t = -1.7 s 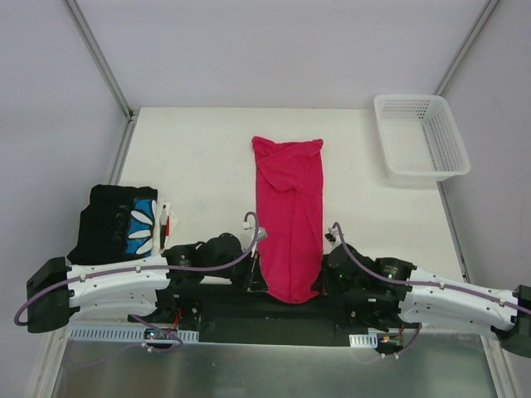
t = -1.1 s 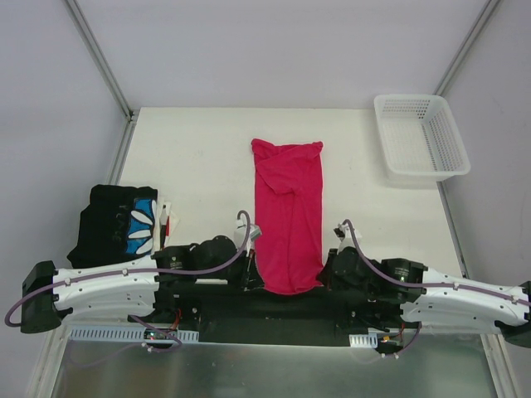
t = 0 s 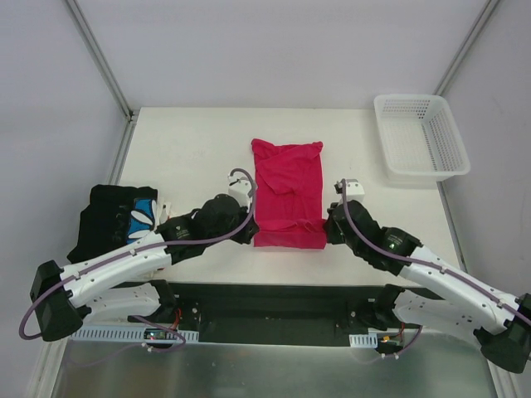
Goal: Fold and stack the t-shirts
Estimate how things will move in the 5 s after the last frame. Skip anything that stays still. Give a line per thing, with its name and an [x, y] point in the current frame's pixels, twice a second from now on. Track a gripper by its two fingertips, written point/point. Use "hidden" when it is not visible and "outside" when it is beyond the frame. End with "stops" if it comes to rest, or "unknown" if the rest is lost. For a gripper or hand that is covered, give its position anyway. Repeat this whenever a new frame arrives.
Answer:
robot's left gripper: [256, 226]/[257, 226] [248, 214]/[248, 214] [253, 211]/[253, 211] [258, 208]/[258, 208] [258, 206]/[258, 206] [262, 203]/[262, 203] [261, 201]/[268, 202] [254, 186]/[275, 190] [271, 210]/[293, 220] [273, 224]/[293, 233] [276, 225]/[296, 234]
robot's right gripper: [326, 225]/[326, 225] [323, 216]/[323, 216] [320, 213]/[320, 213] [318, 210]/[318, 210] [317, 208]/[317, 208] [316, 207]/[316, 207] [314, 203]/[320, 204] [324, 191]/[327, 192] [304, 210]/[304, 210] [294, 216]/[294, 216] [290, 203]/[290, 203]

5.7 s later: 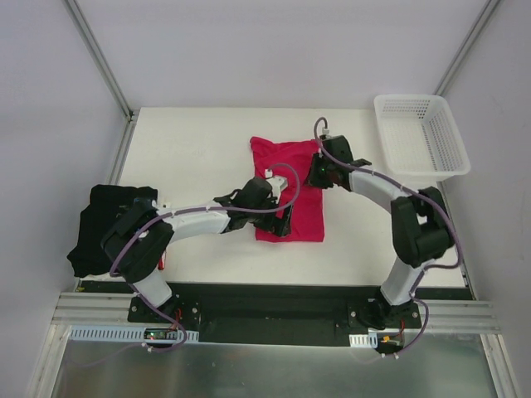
robot's left gripper: [268, 220]/[290, 230] [248, 222]/[271, 232] [239, 240]/[262, 247] [252, 232]/[274, 239] [259, 234]/[279, 238] [260, 235]/[279, 237] [262, 234]/[279, 237] [265, 235]/[279, 236] [267, 237]/[277, 238] [268, 238]/[276, 239] [270, 240]/[271, 240]
robot's right gripper: [305, 184]/[307, 184] [316, 212]/[323, 213] [323, 231]/[331, 232] [323, 232]/[331, 233] [322, 232]/[330, 234] [319, 233]/[330, 236] [312, 234]/[325, 237] [311, 233]/[321, 236] [313, 234]/[318, 235] stops

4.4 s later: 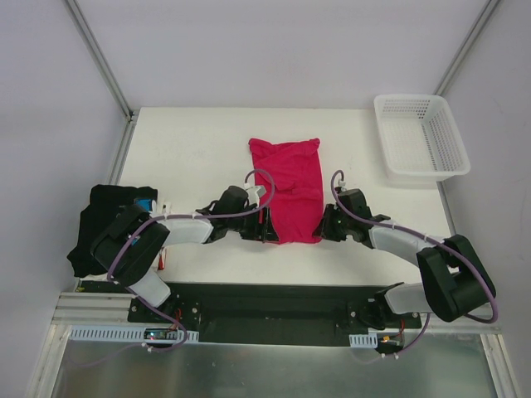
crimson t-shirt: [288, 192] [287, 193] [287, 194] [292, 208] [291, 212] [292, 204] [292, 196] [292, 190] [292, 189] stops
robot's left gripper: [267, 237]/[278, 238] [270, 240]/[271, 240] [269, 242]/[270, 242] [263, 251]/[263, 251] [261, 255]/[261, 255] [267, 239]/[267, 239] [266, 220]/[266, 220] [270, 201]/[270, 201] [264, 185]/[265, 185] [263, 177]/[264, 177] [266, 175]/[267, 175]
robot's right gripper: [314, 234]/[317, 235] [315, 236]/[316, 236] [315, 237]/[315, 237] [318, 256]/[318, 256] [319, 259]/[319, 259] [318, 236]/[318, 236] [320, 222]/[320, 222] [321, 195]/[321, 195] [318, 180]/[318, 180] [316, 172]/[316, 172] [315, 168]/[315, 168]

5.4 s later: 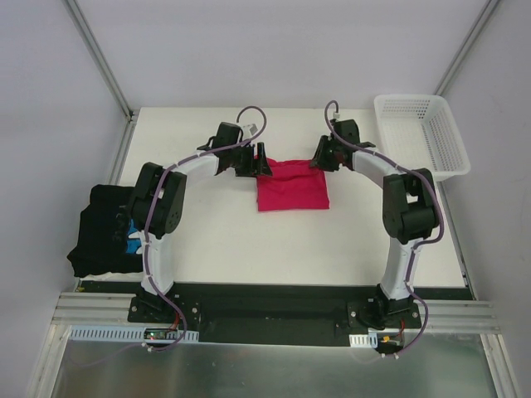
crimson t-shirt: [292, 185] [292, 185] [292, 185] [292, 184] [292, 184] [292, 183] [292, 183] [294, 181] [295, 180] [296, 180] [311, 181]
robot's left gripper: [258, 174]/[272, 173] [253, 155]/[270, 157] [266, 188]/[284, 193] [265, 184]/[283, 189] [264, 190]/[282, 195] [267, 169]/[286, 171] [273, 178]/[290, 179] [270, 179]/[287, 178] [252, 155]/[273, 157] [229, 161]/[252, 163] [209, 165]/[236, 167]
robot's right gripper: [311, 166]/[315, 167] [330, 150]/[331, 150] [300, 177]/[300, 177] [289, 172]/[289, 172] [294, 160]/[294, 160] [304, 156]/[305, 156] [307, 173]/[308, 174] [316, 169]/[317, 170] [321, 164]/[324, 166] [279, 164]/[281, 165] [291, 169]/[293, 170]

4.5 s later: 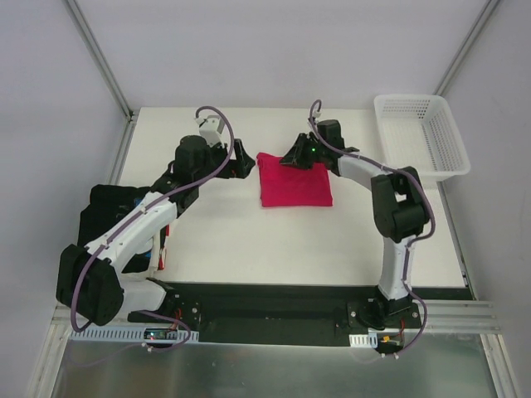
crimson t-shirt: [295, 180] [310, 181] [331, 182] stops
robot's left gripper: [230, 158]/[253, 161] [212, 165]/[238, 167] [165, 173]/[196, 168] [162, 178]/[193, 173] [166, 179]/[198, 177] [149, 198]/[182, 189] [136, 223]/[168, 216] [137, 220]/[168, 223] [124, 212]/[154, 204] [124, 218]/[137, 202] [113, 233]/[123, 208]
robot's right gripper: [281, 163]/[283, 164] [288, 169]/[289, 171] [320, 163]/[323, 169] [252, 181]/[266, 190] [211, 204]/[222, 214] [216, 203]/[228, 212] [234, 191]/[246, 200] [235, 187]/[247, 196] [251, 180]/[262, 191] [258, 177]/[268, 189] [270, 169]/[278, 182]

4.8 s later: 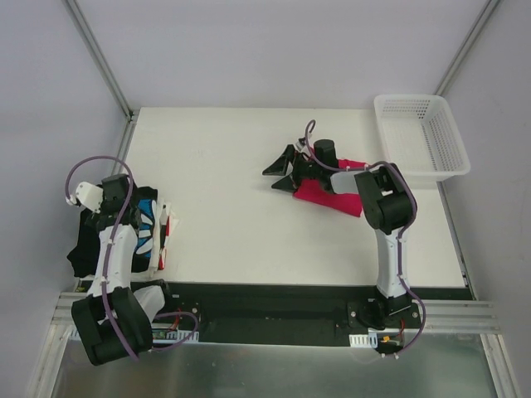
stack of folded shirts with black daisy-print top: [123, 231] [126, 226] [137, 215] [162, 197] [188, 182] [214, 166] stops
robot's left gripper: [113, 224]/[125, 201] [123, 234]/[131, 208] [138, 220]/[147, 195] [199, 166]/[213, 146] [215, 168]/[231, 148] [201, 164]/[220, 143] [198, 195]/[219, 178] [191, 165]/[215, 150] [189, 181]/[212, 166] [178, 164]/[202, 148] [189, 161]/[211, 146]
robot's right gripper: [264, 173]/[273, 185] [291, 154]/[296, 170] [316, 133]/[317, 149] [317, 123]/[317, 140] [315, 129]/[316, 145] [312, 131]/[313, 146] [309, 135]/[310, 150] [249, 144]/[258, 155] [240, 155]/[240, 155] [236, 169]/[236, 169] [241, 177]/[241, 177]

